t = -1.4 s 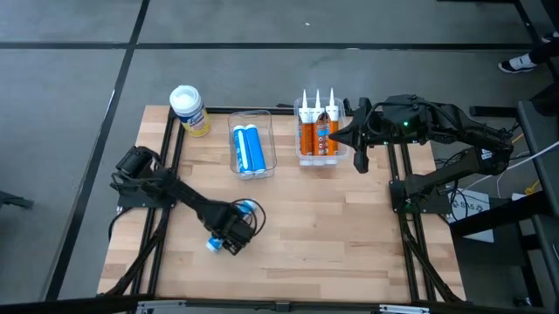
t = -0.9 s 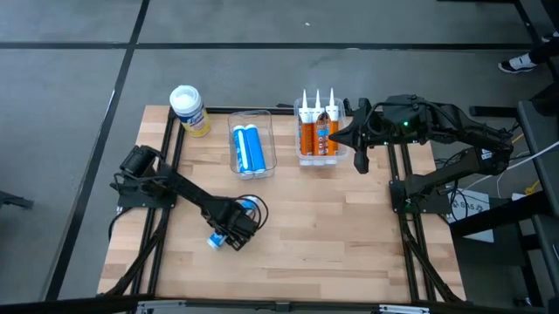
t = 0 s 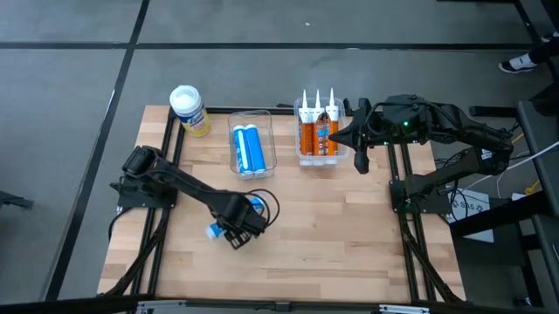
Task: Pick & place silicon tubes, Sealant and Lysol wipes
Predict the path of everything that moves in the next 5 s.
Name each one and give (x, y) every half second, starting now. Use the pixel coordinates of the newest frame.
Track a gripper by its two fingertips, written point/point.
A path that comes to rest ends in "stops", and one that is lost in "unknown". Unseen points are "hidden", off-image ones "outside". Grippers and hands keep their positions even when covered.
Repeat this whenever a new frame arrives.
blue and white sealant tube: (236, 217) (248, 181) (260, 146) (265, 124) (261, 132) (260, 139) (261, 140) (263, 142) (265, 144) stops
robot's left gripper: (223, 220)/(229, 230) (237, 188)/(244, 198) (249, 154)/(258, 162) (257, 132)/(267, 138) (254, 145)/(265, 147) (255, 150)/(266, 149) (256, 150)/(267, 149) (261, 147)/(273, 145) (262, 148)/(277, 146) (263, 145)/(277, 145) (261, 133)/(274, 137)
robot's right gripper: (330, 139)/(330, 138) (330, 139)/(330, 138) (331, 141)/(331, 140) (339, 139)/(339, 139) (340, 139)/(340, 138) (340, 139)/(340, 138) (341, 136)/(341, 135) (341, 136)/(341, 135) (341, 135)/(341, 135) (341, 135)/(341, 135) (339, 144)/(339, 144)

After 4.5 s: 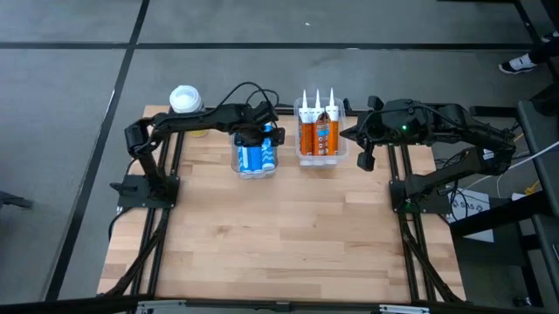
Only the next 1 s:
robot's left gripper: (263, 145)/(277, 145) (261, 133)/(274, 137) (266, 139)/(270, 141)
robot's right gripper: (341, 135)/(341, 135) (339, 144)/(339, 144) (333, 151)/(333, 151)

